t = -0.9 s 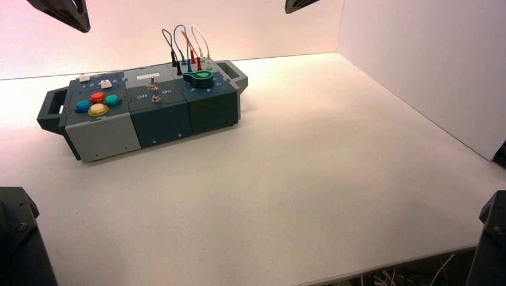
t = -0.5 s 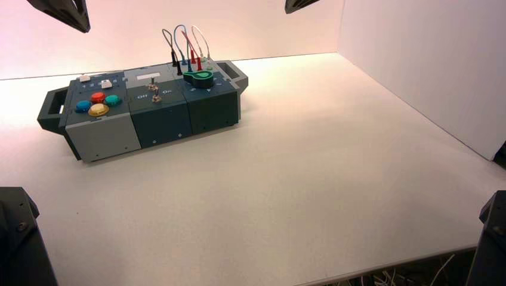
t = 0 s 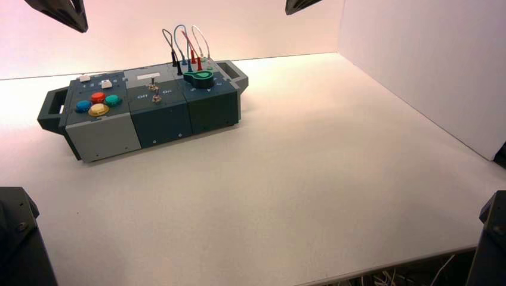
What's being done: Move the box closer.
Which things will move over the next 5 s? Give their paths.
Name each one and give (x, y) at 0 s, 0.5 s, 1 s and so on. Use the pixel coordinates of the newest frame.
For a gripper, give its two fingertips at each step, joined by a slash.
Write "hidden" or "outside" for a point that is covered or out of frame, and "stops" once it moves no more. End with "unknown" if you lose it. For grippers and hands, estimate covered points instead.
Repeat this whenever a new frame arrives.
grey and blue control box: (145, 107) (145, 107) (145, 107) (145, 107) (146, 107) (147, 109) (149, 118) (154, 127) (154, 139) (154, 146) (156, 150)
robot's left gripper: (72, 24)/(72, 24) (72, 15)/(72, 15) (104, 18)/(104, 18) (111, 41)/(111, 41) (127, 59)/(127, 59) (142, 67)/(142, 67) (140, 76)/(140, 76) (169, 78)/(169, 78) (166, 86)/(166, 86) (173, 92)/(173, 92) (178, 90)/(178, 90)
robot's right gripper: (294, 4)/(294, 4) outside outside outside outside outside outside outside outside outside outside

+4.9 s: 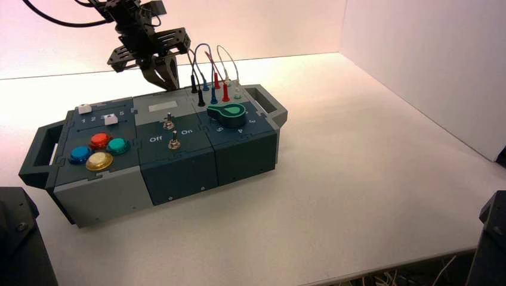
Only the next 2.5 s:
robot's left gripper: (178, 91)/(178, 91) (172, 81)/(172, 81) (169, 50)/(170, 50) (154, 19)/(154, 19) outside outside

